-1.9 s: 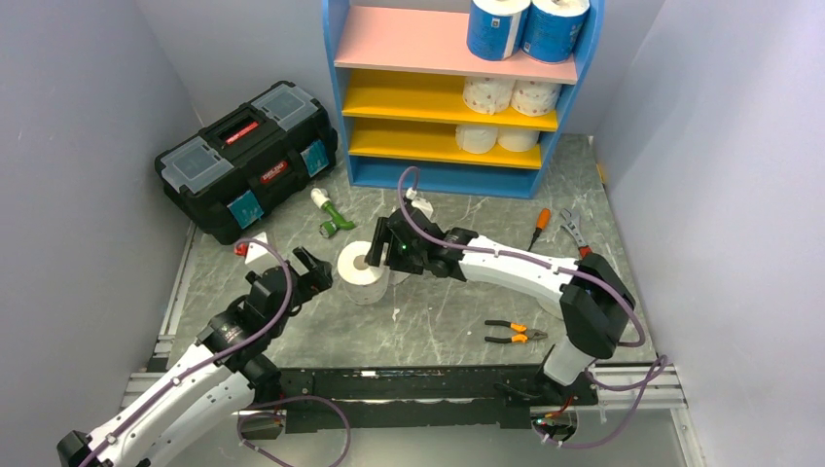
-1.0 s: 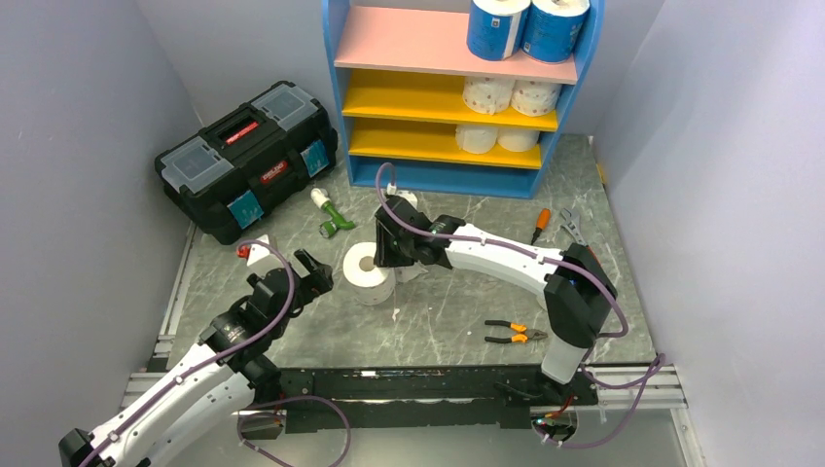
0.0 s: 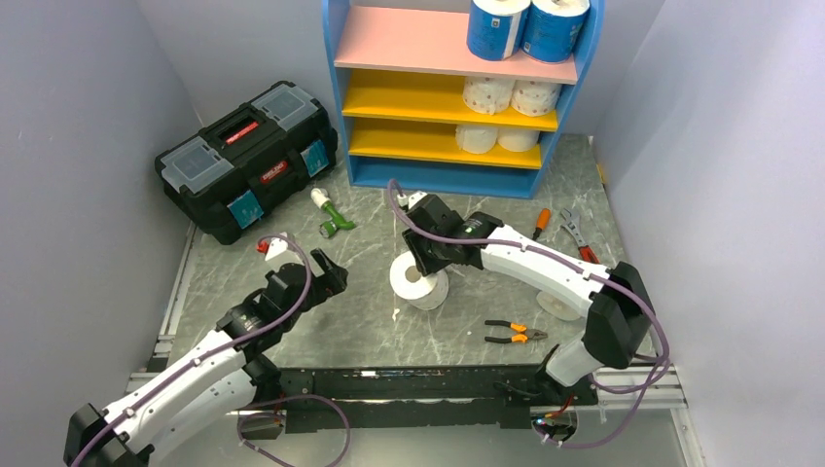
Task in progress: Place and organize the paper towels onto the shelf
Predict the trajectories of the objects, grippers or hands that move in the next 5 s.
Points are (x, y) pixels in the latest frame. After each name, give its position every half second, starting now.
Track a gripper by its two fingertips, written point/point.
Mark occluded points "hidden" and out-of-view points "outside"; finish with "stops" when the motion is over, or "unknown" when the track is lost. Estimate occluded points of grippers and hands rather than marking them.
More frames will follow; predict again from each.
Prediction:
white patterned paper towel roll: (419, 280) (429, 280) (429, 280) (429, 280) (429, 280) (429, 280) (429, 280) (431, 282) (435, 238) (432, 199) (427, 168)
robot's left gripper: (314, 284)/(344, 270) (320, 285)/(350, 272) (320, 284)/(350, 271) (318, 287)/(348, 274) (316, 292)/(345, 279) (313, 298)/(343, 285) (313, 298)/(343, 285) (313, 298)/(344, 286) (322, 281)/(352, 271) (341, 238)/(369, 232) (368, 193)/(403, 203)
robot's right gripper: (421, 268)/(430, 262) (427, 269)/(450, 259) (438, 263)/(465, 256) (440, 271)/(468, 273) (412, 274)/(437, 258) (408, 288)/(426, 269) (412, 293)/(429, 274) (419, 288)/(427, 279) (425, 251)/(434, 242) (421, 167)/(431, 160) (419, 164)/(429, 157)

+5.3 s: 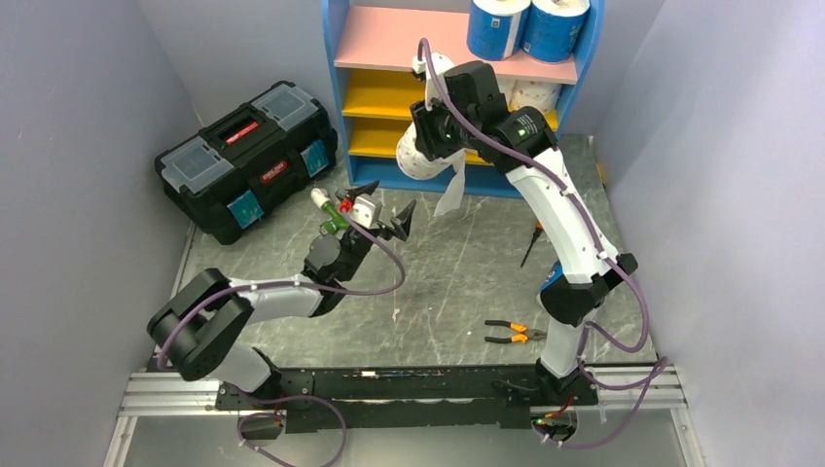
white patterned paper towel roll: (424, 150) (429, 133) (433, 115) (432, 110) (431, 107) (435, 105) (442, 103) stops
robot's left gripper: (379, 180)/(414, 199) (388, 139)/(426, 159) (401, 122)/(437, 143) (403, 116)/(439, 137) (398, 109)/(434, 129) (402, 105)/(437, 125) (408, 104)/(442, 126) stops
robot's right gripper: (419, 146)/(430, 139) (423, 127)/(435, 121) (425, 112)/(437, 107) (422, 111)/(434, 105) (421, 105)/(432, 100) (422, 105)/(433, 100) (412, 106)/(436, 96) (409, 106)/(437, 95) (407, 105)/(439, 94) (412, 99)/(446, 88) (433, 79)/(471, 71)

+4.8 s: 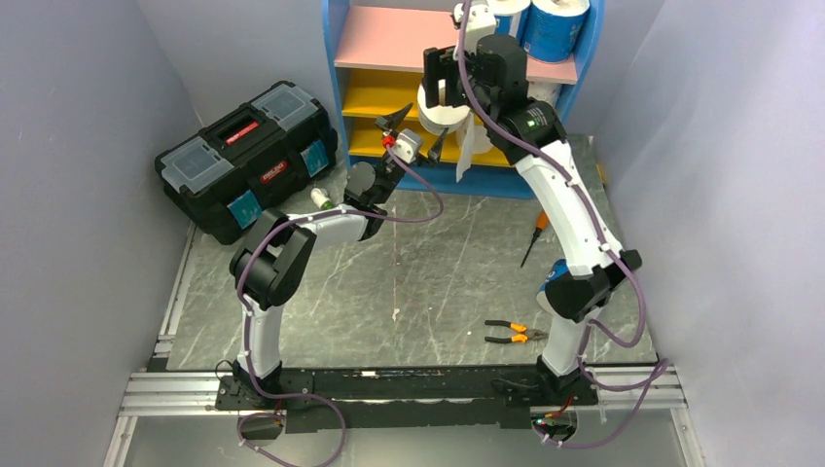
robot's right gripper: (423, 81)/(460, 71) (464, 101)/(499, 101) (480, 101)/(504, 108) (465, 100)/(484, 107) (460, 100)/(475, 107) (457, 98)/(469, 107) (455, 94)/(467, 106) (455, 86)/(465, 98) (453, 81)/(464, 93) stops

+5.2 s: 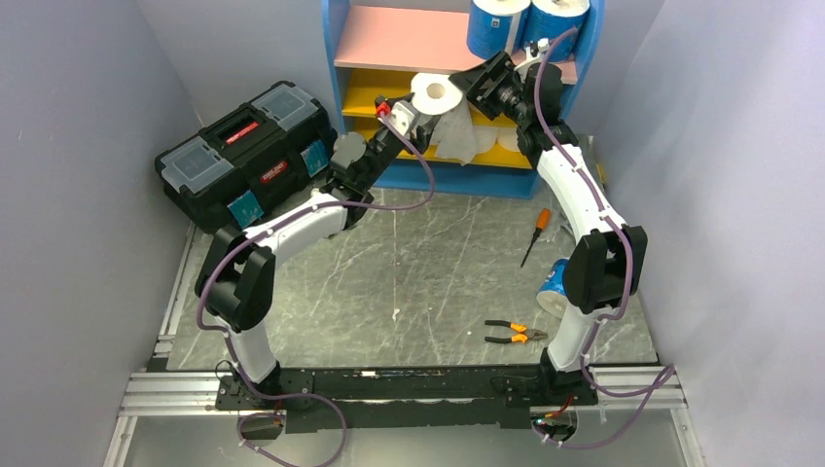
robot's right gripper: (450, 79)/(464, 94) (456, 79)/(472, 96) (471, 87)/(490, 99) (457, 134)/(471, 135) (431, 143)/(441, 141) (430, 133)/(441, 132) (437, 113)/(450, 114) (439, 107)/(453, 108) (439, 107)/(462, 108) (487, 138)/(511, 141) (508, 170)/(530, 174)

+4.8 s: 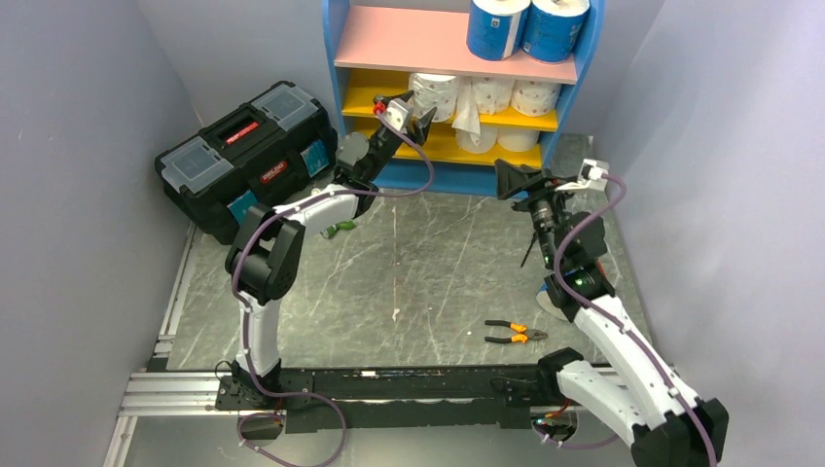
blue-wrapped paper towel roll: (566, 289) (566, 289) (566, 289) (566, 289) (566, 289) (566, 289) (566, 289) (565, 288) (556, 284) (515, 273) (498, 275)
robot's left gripper: (415, 92)/(437, 108) (422, 87)/(444, 103) (423, 85)/(447, 100) (422, 83)/(448, 100) (399, 110)/(433, 130) (378, 158)/(418, 176) (342, 255)/(378, 258) (341, 279)/(375, 280) (345, 283)/(379, 284) (353, 289)/(387, 292) (360, 288)/(393, 291)
robot's right gripper: (498, 159)/(521, 164) (503, 181)/(525, 185) (495, 197)/(515, 202) (496, 204)/(516, 209) (509, 212)/(537, 221) (529, 222)/(564, 243) (542, 241)/(578, 264) (570, 263)/(600, 295) (550, 269)/(577, 299) (507, 268)/(535, 290) (488, 273)/(517, 293)

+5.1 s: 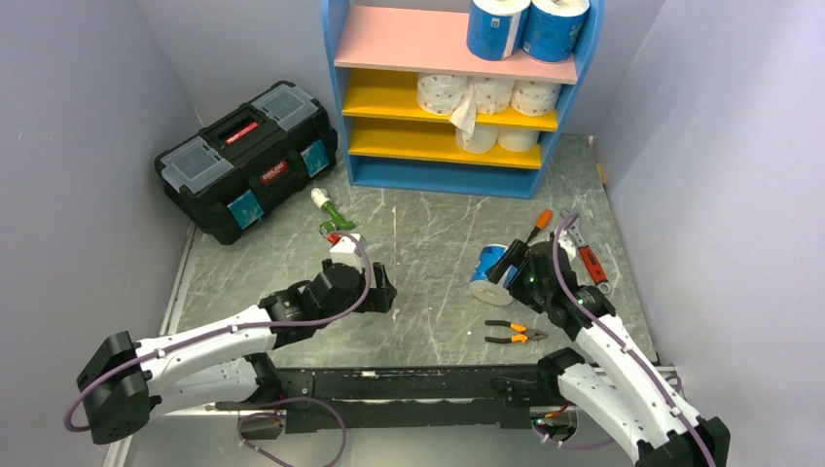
blue-wrapped paper towel roll: (496, 275) (496, 275) (495, 276) (489, 280) (481, 282) (467, 280) (464, 280) (462, 281) (460, 280) (457, 269) (442, 239)
robot's left gripper: (362, 286)/(395, 290) (402, 280)/(429, 291) (444, 294)/(460, 303) (461, 298)/(475, 306) (452, 293)/(468, 300) (417, 271)/(436, 273) (412, 268)/(432, 270) (416, 274)/(434, 277) (418, 281)/(436, 285) (408, 275)/(428, 279) (367, 280)/(389, 282)
robot's right gripper: (489, 271)/(519, 291) (522, 221)/(551, 243) (506, 226)/(525, 240) (498, 240)/(516, 253) (486, 257)/(504, 268) (471, 269)/(491, 282) (475, 266)/(497, 278) (469, 269)/(485, 278) (467, 272)/(476, 279) (470, 255)/(479, 258) (435, 256)/(450, 252)

